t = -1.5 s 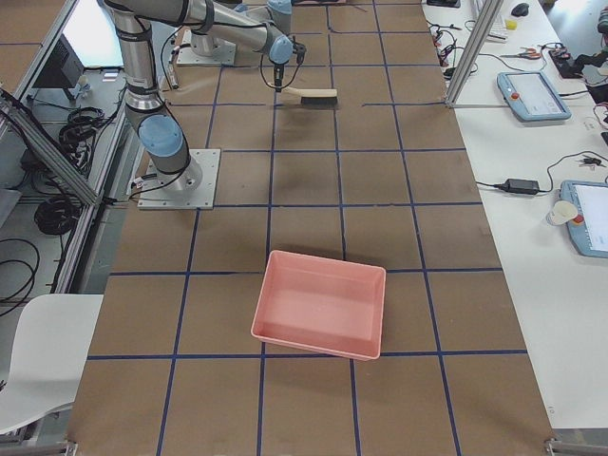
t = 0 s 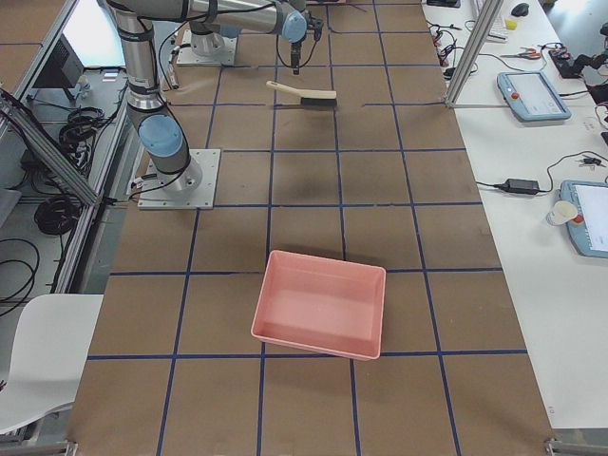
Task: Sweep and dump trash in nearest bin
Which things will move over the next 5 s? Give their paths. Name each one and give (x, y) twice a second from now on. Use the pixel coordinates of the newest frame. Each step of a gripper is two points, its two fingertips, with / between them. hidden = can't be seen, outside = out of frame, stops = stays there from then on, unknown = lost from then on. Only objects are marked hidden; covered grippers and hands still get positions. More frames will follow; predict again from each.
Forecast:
beige dustpan: hidden hidden hidden (366, 6) (372, 30) (377, 53) (379, 74) (380, 88) (382, 91) (383, 95) (384, 97)
robot's left gripper: outside outside outside outside outside (347, 27)/(343, 30) (346, 52)/(344, 56) (350, 67)/(349, 71) (352, 74)/(352, 78) (351, 78)/(351, 82) (351, 79)/(351, 84)
robot's right gripper: (298, 60)/(296, 75) (315, 49)/(313, 65) (325, 49)/(322, 66) (327, 54)/(325, 73) (328, 60)/(326, 79) (330, 65)/(327, 85) stops

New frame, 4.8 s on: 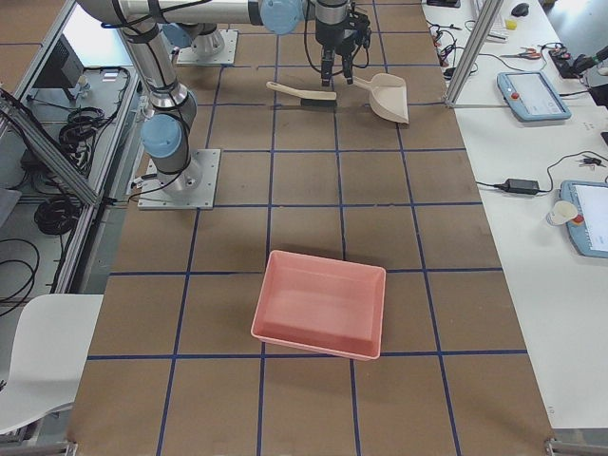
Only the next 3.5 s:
robot's left gripper: (351, 79)/(351, 84) (350, 77)/(350, 85) (350, 57)/(350, 70) (340, 11)/(342, 24) outside outside stops

